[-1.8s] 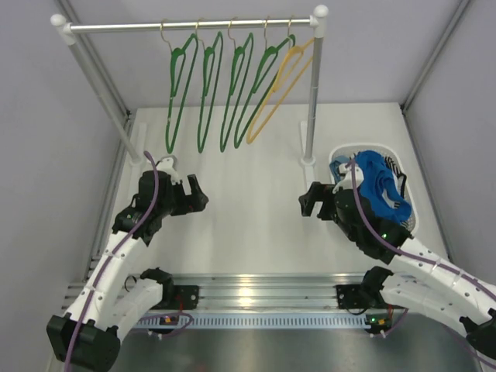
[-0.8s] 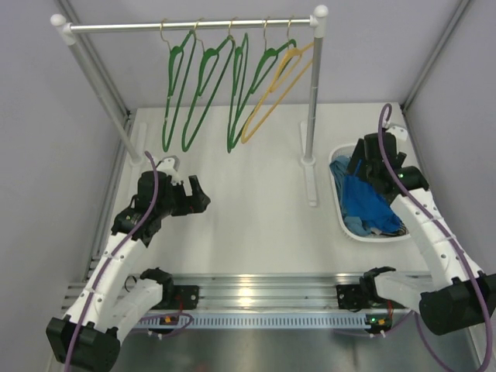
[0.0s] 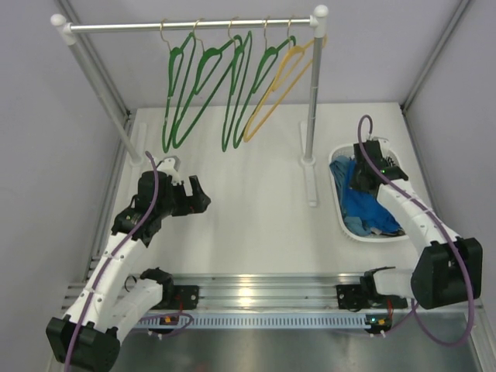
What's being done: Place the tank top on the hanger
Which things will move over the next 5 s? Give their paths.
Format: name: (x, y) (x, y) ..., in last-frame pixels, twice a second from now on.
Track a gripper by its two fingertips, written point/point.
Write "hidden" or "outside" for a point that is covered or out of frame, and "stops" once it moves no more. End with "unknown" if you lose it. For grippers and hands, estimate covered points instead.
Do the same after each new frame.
blue tank top: (370, 194) (350, 190) (305, 209) (299, 232) (299, 232) (299, 232) (299, 232) (290, 235) (281, 238) (275, 239) (273, 240)
robot's left gripper: (184, 202)/(209, 200) (184, 202)/(209, 200) (182, 201)/(207, 198) (191, 203)/(215, 199) (221, 207)/(243, 207) (225, 208)/(248, 208) (225, 208)/(247, 208) (234, 198)/(253, 201) (247, 203)/(258, 205) (256, 205)/(260, 207) (256, 206)/(256, 206)
robot's right gripper: (359, 185)/(359, 185) (355, 135)/(355, 135) (274, 188)/(275, 188) (256, 220)/(270, 216) (346, 187)/(358, 191) (340, 194)/(352, 198) (342, 197)/(342, 197) (279, 200)/(280, 200) (261, 204)/(262, 204) (257, 206)/(257, 206) (257, 206)/(267, 203)

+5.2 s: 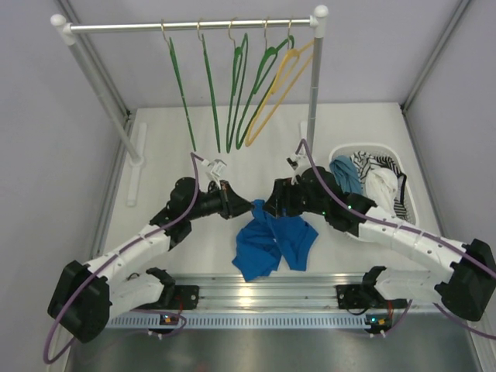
blue tank top: (273, 240) (269, 238) (268, 237) (264, 230) (290, 204) (283, 229) stops
robot's left gripper: (254, 205)/(254, 205) (245, 202)/(245, 202) (242, 202)/(242, 202) (240, 189)/(240, 189) (231, 147)/(231, 147) (230, 205)/(230, 205) (230, 223)/(233, 222) (215, 219)/(226, 218) (212, 194)/(221, 200) (166, 81)/(190, 80) (141, 69)/(165, 67)
robot's right gripper: (263, 207)/(278, 203) (287, 258)/(303, 253) (293, 267)/(309, 265) (294, 222)/(294, 222) (333, 136)/(333, 136) (310, 215)/(311, 215) (297, 229)/(303, 229) (299, 222)/(313, 222) (302, 218)/(318, 218) stops

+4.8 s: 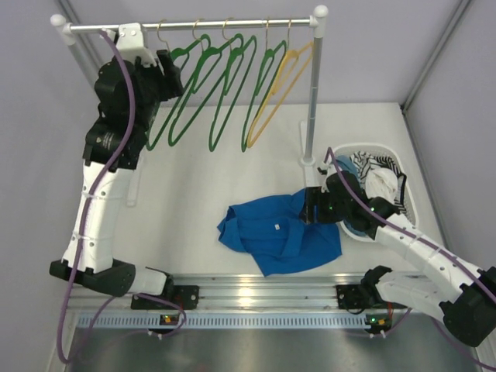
green hanger: (177, 87) (176, 87) (177, 86) (173, 83) (167, 91) (172, 137) (192, 181) (225, 215) (228, 223) (223, 227) (225, 233)
robot's left gripper: (153, 71)/(177, 69) (151, 76)/(171, 75) (167, 91)/(176, 91) (168, 89)/(169, 89) (160, 93)/(161, 93) (163, 149)/(163, 149) (184, 191)/(185, 191) (218, 219)/(218, 219) (222, 227)/(222, 227) (217, 230)/(217, 231) (219, 237)/(220, 237)
robot's right gripper: (300, 216)/(317, 214) (300, 217)/(315, 215) (300, 217)/(315, 216) (301, 217)/(314, 216) (301, 218)/(314, 216) (303, 219)/(315, 217) (304, 221)/(316, 218) (295, 232)/(306, 228) (286, 232)/(297, 229) (282, 228)/(294, 224) (293, 231)/(300, 229)

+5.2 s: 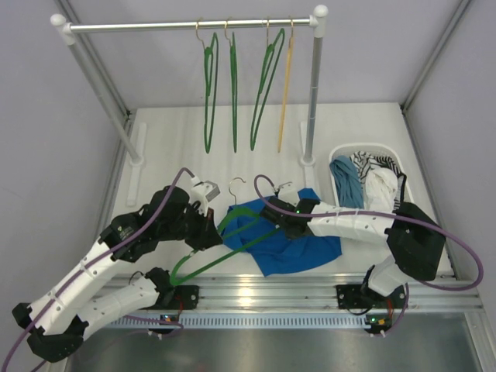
blue tank top: (282, 232) (282, 232) (283, 232) (285, 233) (286, 233) (287, 233) (288, 233) (291, 233) (293, 234) stops
green hanger: (227, 236) (234, 240) (242, 240) (252, 235) (261, 228) (269, 227) (275, 224) (282, 221) (286, 223) (292, 226) (292, 227)
robot's left gripper: (221, 240)/(222, 240) (224, 242)/(224, 242) (229, 244)/(229, 245) (240, 237)/(240, 238) (249, 230)/(250, 230) (258, 229)/(258, 229) (265, 225)/(266, 225) (272, 222)/(272, 223) (275, 223)/(275, 223) (283, 224)/(283, 224) (281, 221)/(284, 225)
robot's right gripper: (295, 230)/(298, 229) (300, 226)/(300, 226) (301, 223)/(301, 223) (300, 215)/(300, 215) (297, 204)/(297, 204) (297, 200)/(297, 200) (303, 198)/(303, 198) (309, 195)/(319, 193) (293, 199)/(309, 194) (284, 194)/(297, 189) (292, 193)/(292, 193)

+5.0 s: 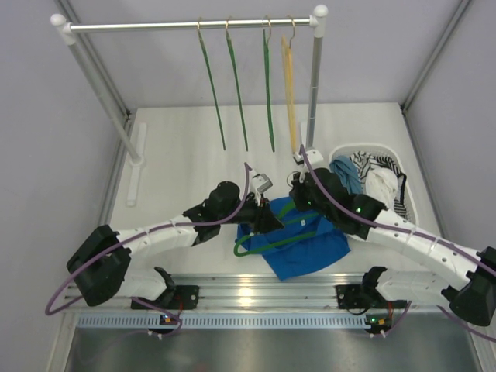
green hanger: (291, 226) (294, 231) (294, 231) (294, 231) (298, 228) (302, 224) (304, 219) (306, 214) (306, 213) (304, 215) (300, 214)
robot's left gripper: (281, 222)/(284, 226) (268, 210)/(274, 213) (255, 225)/(265, 227) (259, 229)/(265, 230) (257, 232)/(257, 232) (249, 237)/(249, 237) (246, 238)/(246, 238) (245, 227)/(245, 227) (241, 219)/(241, 219) (241, 212)/(241, 212) (261, 211)/(261, 211)
robot's right gripper: (291, 192)/(292, 192) (294, 199)/(295, 198) (295, 199)/(295, 199) (295, 198)/(296, 198) (303, 194)/(303, 194) (314, 190)/(315, 190) (318, 187)/(319, 187) (322, 181)/(322, 181) (323, 181)/(323, 181) (321, 187)/(322, 187) (316, 185)/(316, 185)

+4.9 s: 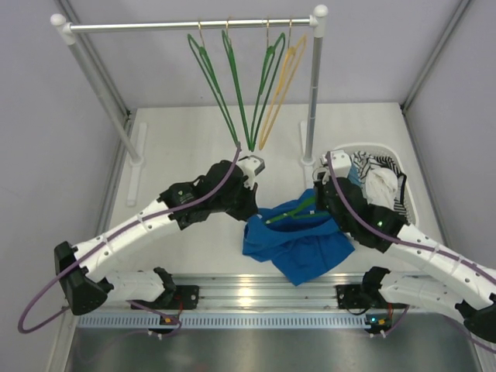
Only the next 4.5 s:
blue tank top: (300, 237) (300, 237) (301, 235) (301, 237) (303, 239) (304, 239) (303, 241) (298, 240) (284, 233) (260, 226)
green hanger: (301, 215) (297, 209) (285, 197) (284, 202) (282, 209) (279, 211) (276, 212) (264, 212) (243, 208) (212, 192)
robot's left gripper: (256, 211)/(256, 211) (275, 201)/(275, 201) (272, 182)/(277, 184) (253, 181)/(266, 191) (265, 202)/(274, 216) (267, 210)/(275, 223) (268, 219)/(270, 220) (255, 224)/(256, 225) (229, 228)/(231, 229) (201, 212)/(203, 212)
robot's right gripper: (316, 186)/(316, 186) (313, 176)/(313, 175) (302, 162)/(303, 162) (301, 166)/(302, 166) (295, 170)/(295, 170) (289, 171)/(290, 171) (288, 172)/(289, 172) (277, 180)/(301, 166) (291, 170)/(321, 155) (291, 171)/(321, 154)

